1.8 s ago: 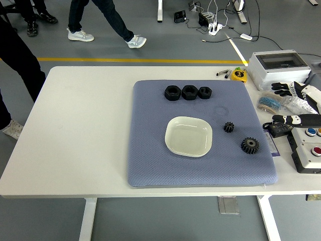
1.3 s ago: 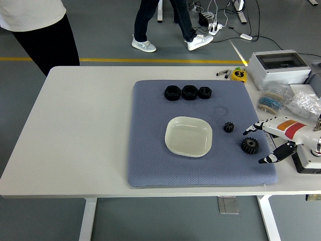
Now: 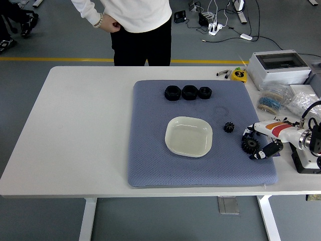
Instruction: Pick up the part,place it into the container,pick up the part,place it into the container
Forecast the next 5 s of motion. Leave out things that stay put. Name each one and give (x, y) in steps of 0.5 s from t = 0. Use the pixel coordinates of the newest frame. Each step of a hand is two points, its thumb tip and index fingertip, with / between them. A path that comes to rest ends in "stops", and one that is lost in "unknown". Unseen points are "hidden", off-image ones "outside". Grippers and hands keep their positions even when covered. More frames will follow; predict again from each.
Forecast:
large black gear: (250, 146) (251, 145) (248, 141) (238, 129) (227, 121) (215, 122) (197, 129) (192, 138) (194, 139) stops
white robot hand with stripes: (250, 157)/(242, 140) (249, 156)/(244, 141) (247, 151)/(241, 136) (236, 139)/(231, 124) (226, 132)/(219, 116) (215, 132)/(208, 117) (198, 138)/(189, 121) (194, 145)/(176, 117) (201, 136)/(186, 107) (217, 132)/(212, 114) (224, 129)/(224, 117)
human hand on the left: (119, 27)/(117, 31) (132, 28)/(127, 38) (123, 37)/(119, 44) (121, 40)/(116, 47) (119, 40)/(114, 47) (115, 36)/(113, 44) (126, 50)/(126, 58) (159, 99)/(155, 110) (177, 107)/(172, 112) (212, 102)/(208, 111) (225, 104)/(226, 115)

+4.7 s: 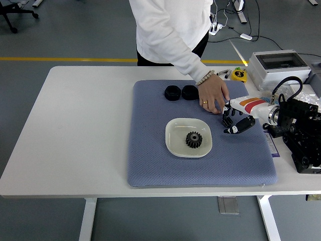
small black gear: (227, 123) (229, 123) (231, 126) (232, 127) (233, 127) (233, 127) (233, 128) (233, 129) (234, 131) (230, 120) (214, 111)
white robot hand with stripes: (224, 132)/(224, 118) (225, 128)/(225, 115) (226, 124)/(226, 112) (229, 129)/(228, 118) (231, 133)/(229, 121) (230, 133)/(229, 121) (229, 132)/(229, 124) (227, 130)/(229, 125) (226, 136)/(231, 128) (222, 124)/(227, 117) (205, 116)/(210, 107)
human hand on the left: (229, 99)/(224, 112) (222, 107)/(228, 117) (215, 104)/(220, 120) (146, 74)/(147, 82) (115, 46)/(114, 50) (127, 32)/(125, 35) (108, 27)/(107, 30) (83, 21)/(84, 23) outside (52, 7)/(51, 12) outside
human hand on the right: outside outside outside outside outside (200, 37)/(201, 41) (170, 27)/(173, 32) (132, 24)/(136, 28) (74, 35)/(79, 39) (18, 39)/(22, 42) outside

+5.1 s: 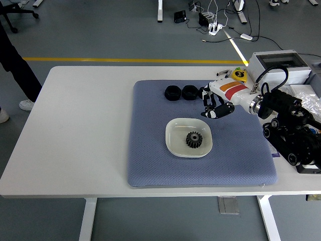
small black gear: (210, 109) (196, 129) (195, 134) stops
white robot hand with stripes: (201, 114)/(206, 105) (192, 134)/(191, 125) (192, 137)/(191, 128) (195, 128)/(194, 119) (204, 103)/(206, 91) (264, 84)/(264, 74) outside outside outside outside outside

